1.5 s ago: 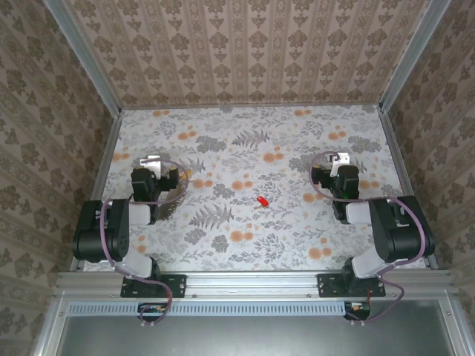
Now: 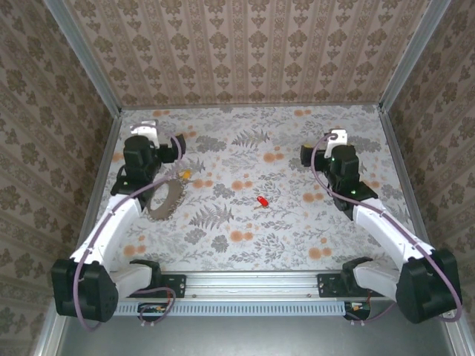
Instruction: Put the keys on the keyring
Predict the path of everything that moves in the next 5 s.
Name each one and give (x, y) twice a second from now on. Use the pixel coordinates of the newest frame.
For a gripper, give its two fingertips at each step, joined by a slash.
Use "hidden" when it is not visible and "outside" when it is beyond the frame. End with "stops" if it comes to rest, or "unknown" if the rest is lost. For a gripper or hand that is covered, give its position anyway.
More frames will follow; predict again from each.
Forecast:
metal keyring plate with yellow tag: (167, 197) (172, 198) (178, 199) (183, 200) (203, 209) (218, 216) (218, 216) (218, 216) (218, 216) (219, 215) (222, 214)
robot's left gripper: (150, 139)/(178, 136) (161, 181)/(183, 171) (166, 193)/(187, 182) (188, 196)/(211, 191) (215, 208)/(238, 204) (192, 186)/(208, 181) (191, 180)/(204, 175) (192, 179)/(205, 174) (193, 178)/(206, 173) stops
robot's right gripper: (308, 145)/(337, 145) (287, 178)/(312, 174) (283, 173)/(308, 166) (283, 170)/(309, 163) (285, 174)/(307, 168) (240, 184)/(252, 175) (231, 192)/(239, 185) (234, 198)/(238, 194) (232, 198)/(235, 196) (233, 200)/(234, 199) (235, 201)/(236, 200)

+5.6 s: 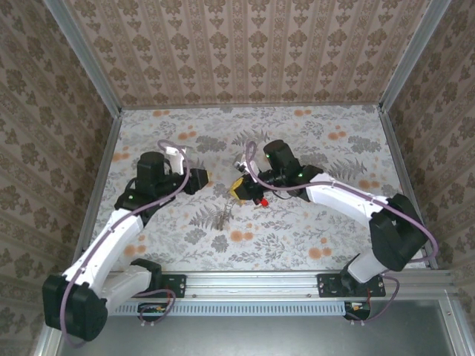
metal keyring plate with yellow tag: (225, 212) (229, 210) (232, 208) (240, 202) (246, 199) (245, 200) (244, 203) (244, 202) (230, 208) (240, 213) (246, 221)
robot's left gripper: (206, 173)/(210, 173) (219, 177)/(223, 182) (229, 182)/(230, 187) (235, 184)/(235, 186) (238, 185)/(238, 185) (236, 188)/(236, 188) (236, 189)/(236, 189) (235, 190)/(235, 190) (234, 193)/(234, 194) (239, 196)/(239, 196) (242, 202)/(242, 203)
robot's right gripper: (230, 192)/(230, 192) (238, 185)/(238, 184) (241, 180)/(241, 179) (242, 180)/(242, 180) (243, 181)/(242, 181) (243, 184)/(243, 184) (243, 183)/(243, 182) (245, 179)/(245, 178) (248, 180)/(251, 172) (251, 199)/(254, 187) (248, 205)/(249, 194)

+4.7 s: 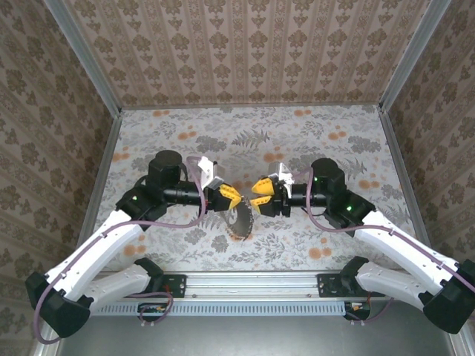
metal keyring plate with yellow tag: (240, 218) (250, 222) (248, 222) (245, 222) (242, 209) (243, 208) (247, 208) (247, 209) (244, 205) (235, 203) (224, 205)
robot's left gripper: (240, 199)/(240, 199) (242, 205)/(242, 205) (242, 205)/(242, 205) (239, 196)/(239, 203) (239, 190)/(240, 198) (241, 187)/(242, 195) (248, 189)/(248, 196) (250, 192)/(250, 192) (242, 188)/(242, 188) (219, 189)/(219, 189) (208, 187)/(208, 188)
robot's right gripper: (250, 202)/(252, 191) (247, 206)/(247, 196) (246, 206)/(246, 205) (250, 204)/(250, 203) (249, 193)/(249, 192) (250, 191)/(250, 191) (252, 191)/(252, 190) (253, 190)/(253, 189) (261, 199)/(268, 182) (260, 194)/(274, 188) (264, 206)/(273, 203)

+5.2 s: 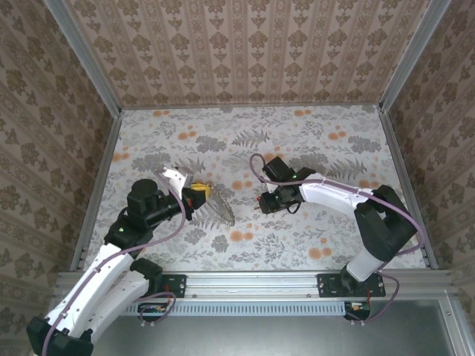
metal keyring plate with yellow tag: (220, 205) (214, 197) (217, 202) (220, 203) (224, 205) (233, 210) (242, 216) (247, 218) (246, 218) (246, 220) (249, 225)
key with red tag: (261, 202) (261, 202) (261, 202) (261, 206) (260, 210) (258, 211) (256, 213) (254, 214) (251, 215) (252, 215) (255, 216)
robot's left gripper: (208, 188)/(209, 188) (209, 187)/(209, 187) (209, 186)/(209, 186) (209, 187)/(209, 187) (222, 198)/(222, 198) (243, 212)/(243, 213) stops
robot's right gripper: (265, 208)/(273, 205) (267, 207)/(271, 205) (267, 206)/(269, 205) (265, 201)/(265, 200) (259, 205)/(260, 205) (261, 211)/(261, 210) (260, 207)/(260, 207) (254, 210)/(254, 209) (253, 211)/(253, 210) (252, 210)/(252, 210) (257, 210)/(257, 209)

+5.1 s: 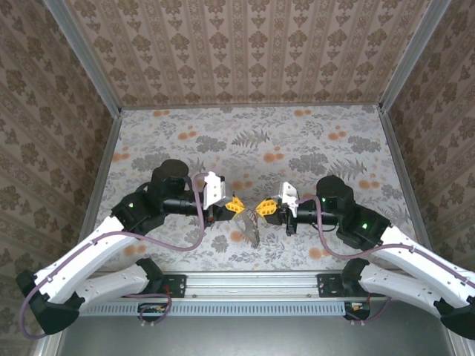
metal keyring plate with yellow tag: (249, 226) (244, 213) (241, 207) (248, 210) (251, 213) (251, 218) (250, 225) (253, 232) (254, 233) (255, 234) (252, 224)
key with red tag: (256, 216) (271, 208) (286, 198) (300, 190) (307, 187) (308, 187) (307, 187) (308, 187) (308, 187) (309, 186) (307, 190)
robot's left gripper: (243, 209)/(243, 209) (243, 210)/(243, 210) (257, 206)/(257, 206) (272, 215)/(272, 215) (276, 218)/(276, 218) (278, 225)/(278, 226) (271, 236)/(271, 237) (273, 245)/(273, 245) (274, 248)/(274, 249) (272, 249)/(272, 249) (273, 225)/(273, 225)
robot's right gripper: (256, 211)/(257, 210) (273, 202)/(273, 201) (293, 191)/(293, 190) (304, 184)/(304, 184) (311, 182)/(311, 182) stops

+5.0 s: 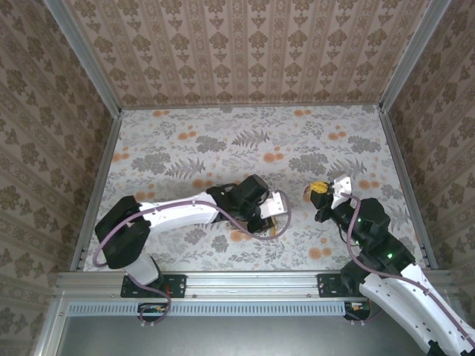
key with red tag: (307, 190) (305, 194) (310, 194) (315, 193) (318, 216) hidden hidden hidden hidden hidden hidden
robot's left gripper: (273, 224)/(273, 224) (268, 221)/(268, 221) (270, 230)/(271, 231) (271, 238)/(271, 238) (267, 239)/(267, 239) (254, 205)/(255, 206) (249, 198)/(249, 198) (249, 199)/(249, 199) stops
robot's right gripper: (311, 184)/(311, 184) (306, 191)/(306, 191) (313, 190)/(314, 190) (319, 188)/(319, 188) (317, 194)/(317, 194) (299, 208)/(303, 209) (269, 211)/(273, 204) (257, 210)/(259, 201) (252, 211)/(253, 204) stops

